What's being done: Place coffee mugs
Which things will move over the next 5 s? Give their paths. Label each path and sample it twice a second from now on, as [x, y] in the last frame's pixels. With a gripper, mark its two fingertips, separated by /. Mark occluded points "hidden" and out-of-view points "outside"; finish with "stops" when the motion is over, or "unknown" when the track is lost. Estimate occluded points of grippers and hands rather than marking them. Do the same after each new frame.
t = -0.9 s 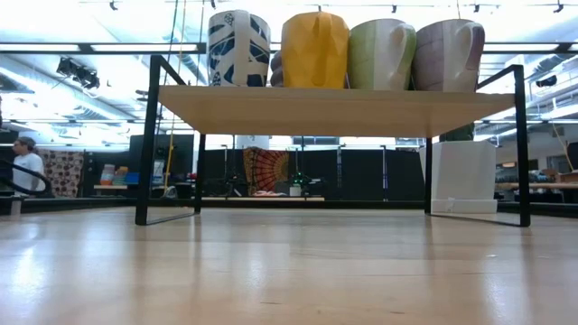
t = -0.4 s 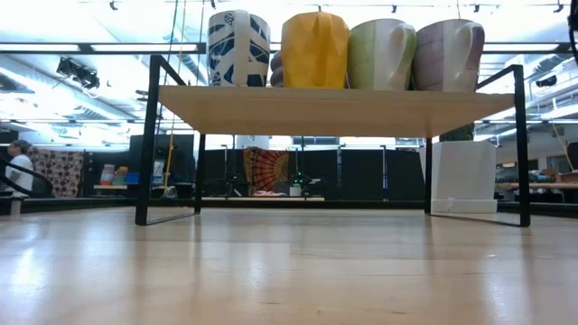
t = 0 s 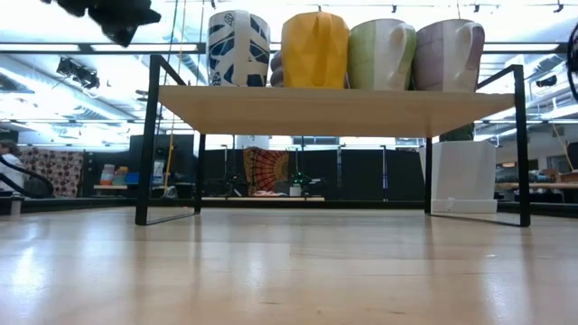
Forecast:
left gripper: [161, 17]/[125, 46] [153, 52]/[116, 84] [154, 76]/[118, 107] [153, 80]/[118, 109] [152, 84]/[118, 111] [152, 84]/[119, 112] [152, 75]/[119, 111] stops
right gripper: outside [508, 18]/[492, 0] [511, 48]/[491, 2] [511, 59]/[504, 5] [511, 70]/[516, 8] [512, 80]/[525, 11] [513, 85]/[521, 15] stops

